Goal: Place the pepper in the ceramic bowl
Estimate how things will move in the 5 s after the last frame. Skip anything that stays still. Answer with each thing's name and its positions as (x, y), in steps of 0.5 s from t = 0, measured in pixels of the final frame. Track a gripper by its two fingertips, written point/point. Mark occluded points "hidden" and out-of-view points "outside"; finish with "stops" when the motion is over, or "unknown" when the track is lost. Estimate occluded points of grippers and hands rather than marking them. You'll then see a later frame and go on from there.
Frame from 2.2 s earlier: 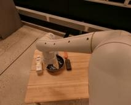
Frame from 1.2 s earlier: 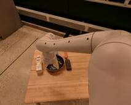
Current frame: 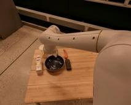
robot's right gripper: (44, 58)/(56, 57) (43, 57)/(56, 55) (45, 52)/(57, 51) (50, 49)/(61, 48) (56, 46)/(66, 46) (56, 46)/(67, 46) (60, 48)/(70, 48) (59, 50)/(69, 50) (62, 53)/(71, 53) (61, 54)/(70, 55) (63, 55)/(70, 56)

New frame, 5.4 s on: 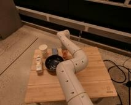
orange-red pepper: (65, 54) (63, 47) (58, 38) (55, 36) (59, 38) (61, 41) (60, 44) (59, 45) (56, 43) (52, 40) (51, 45)
robot's right gripper: (66, 55)/(67, 55) (63, 46)/(64, 46) (58, 38)/(59, 38) (55, 36)/(56, 36) (58, 38)/(59, 38) (62, 42)/(63, 42) (60, 44)/(61, 44) (61, 47)/(61, 47) (56, 43)/(57, 43) (51, 40)/(52, 40) (52, 46)/(52, 46)

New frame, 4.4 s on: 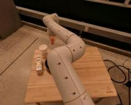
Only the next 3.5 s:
orange-red pepper: (52, 40) (49, 41) (57, 60) (60, 66) (55, 59) (51, 55) (52, 52) (52, 64)
robot's right gripper: (53, 40)/(54, 40) (51, 43)/(51, 43) (58, 59)/(59, 59) (61, 65)/(62, 65) (55, 58)/(56, 58) (47, 55)/(55, 55) (46, 52)/(59, 52) (46, 53)/(59, 53)

